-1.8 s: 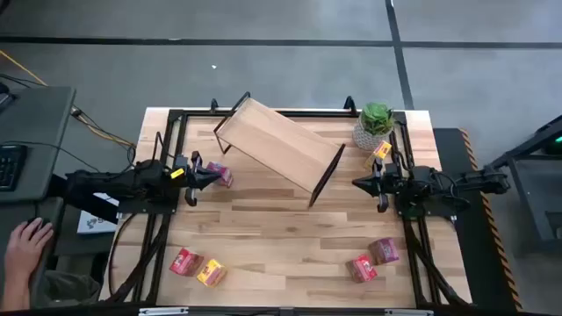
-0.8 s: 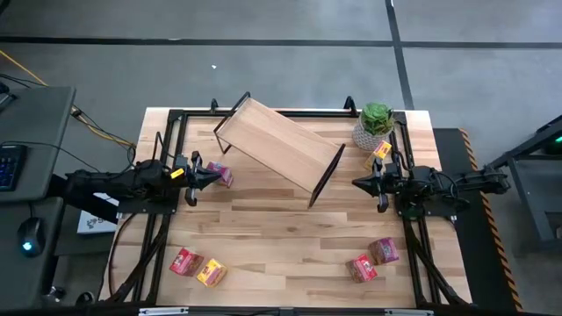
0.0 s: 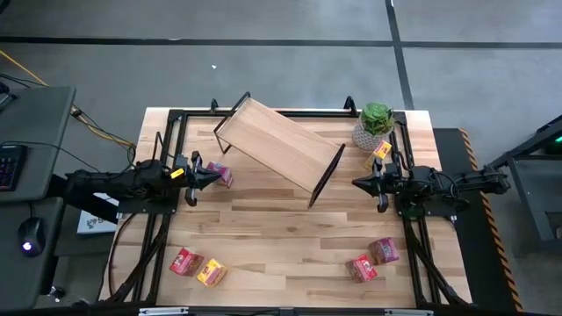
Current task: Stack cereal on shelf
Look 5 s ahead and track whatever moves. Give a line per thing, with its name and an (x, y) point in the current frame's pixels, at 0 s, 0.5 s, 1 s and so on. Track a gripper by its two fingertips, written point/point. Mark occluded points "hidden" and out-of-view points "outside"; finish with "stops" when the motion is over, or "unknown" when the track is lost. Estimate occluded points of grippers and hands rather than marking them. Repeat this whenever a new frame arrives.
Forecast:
robot's right gripper: (352, 182)/(352, 182) (352, 182)/(352, 182) (352, 182)/(352, 182) (352, 182)/(352, 182) (372, 150)/(372, 149) (355, 139)/(362, 133) (371, 142)/(389, 141) (378, 146)/(395, 150) (373, 146)/(390, 152) stops

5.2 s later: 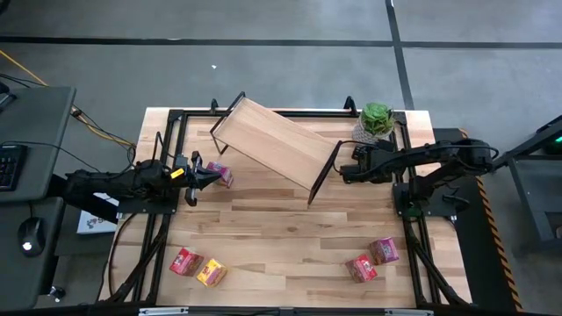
yellow cereal box: hidden hidden (338, 121) (325, 127) (316, 134) (317, 141) stops
robot's right gripper: (375, 149)/(385, 152) (371, 141)/(381, 141) (330, 122)/(339, 117) (310, 137)/(316, 129) (309, 138)/(314, 130) (311, 141)/(316, 133) (313, 138)/(319, 132) (310, 139)/(319, 129) (311, 137)/(321, 125) (308, 128)/(319, 114) (320, 162)/(326, 145)

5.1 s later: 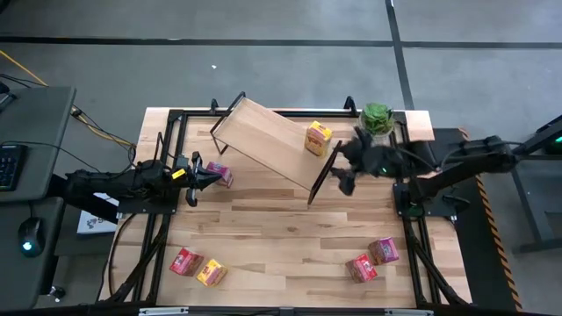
robot's left gripper: (222, 176)/(222, 176) (222, 176)/(222, 176) (221, 172)/(220, 173) (215, 166)/(212, 176) (215, 164)/(209, 179) (227, 185)/(228, 200) (210, 220)/(217, 233) (207, 241)/(215, 256) (206, 257)/(216, 271) (205, 258)/(216, 272) (207, 263)/(217, 277)
robot's right gripper: (326, 167)/(334, 151) (330, 186)/(333, 168) (333, 185)/(335, 166) (332, 185)/(335, 165) (332, 185)/(335, 165) (331, 187)/(333, 167) (330, 188)/(332, 169) (329, 189)/(331, 170) stops

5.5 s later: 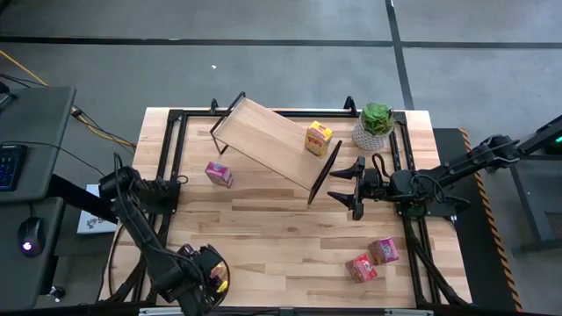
yellow cereal box: (212, 273) (212, 273) (212, 274) (234, 248) (270, 205) (298, 168) (306, 161) stops
robot's left gripper: (207, 265)/(218, 278) (207, 265)/(218, 278) (209, 267)/(216, 276) (224, 256)/(227, 265) (266, 197)/(265, 208) (293, 155)/(292, 166) (299, 153)/(298, 163) (301, 157)/(299, 166) (305, 150)/(302, 164) stops

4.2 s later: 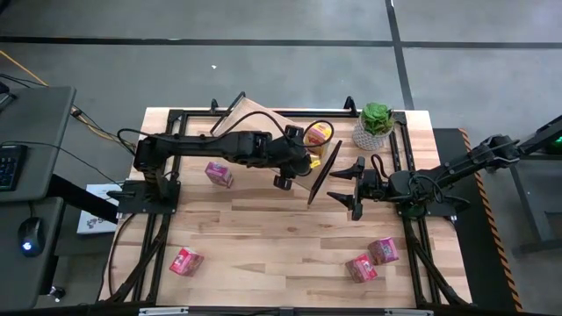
robot's left gripper: (305, 149)/(302, 163) (307, 143)/(304, 157) (307, 152)/(304, 166) (306, 148)/(303, 162) (305, 143)/(303, 158) (301, 143)/(299, 158) (289, 159)/(289, 166) (285, 168)/(285, 168) (292, 175)/(292, 175) (294, 165)/(294, 165) (296, 164)/(296, 164)
robot's right gripper: (327, 193)/(329, 175) (327, 192)/(329, 175) (327, 192)/(329, 175) (327, 193)/(329, 175) (327, 193)/(329, 175) (327, 192)/(329, 175) (327, 192)/(329, 175) (329, 178)/(334, 164) (339, 157)/(339, 157) stops

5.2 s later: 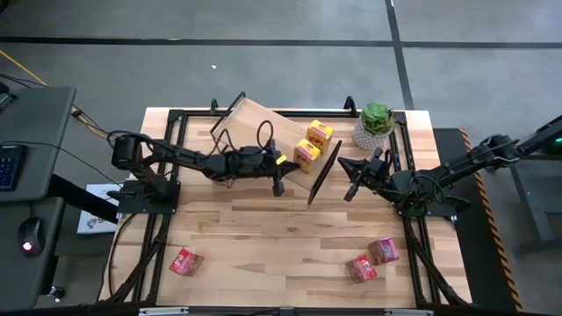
robot's left gripper: (298, 166)/(298, 166) (304, 164)/(304, 164) (303, 162)/(303, 162) (305, 169)/(305, 169) (312, 168)/(312, 168) (313, 165)/(313, 165) (307, 161)/(307, 161) (299, 158)/(299, 158) (252, 159)/(252, 159) (235, 163)/(235, 163) (234, 161)/(234, 161)

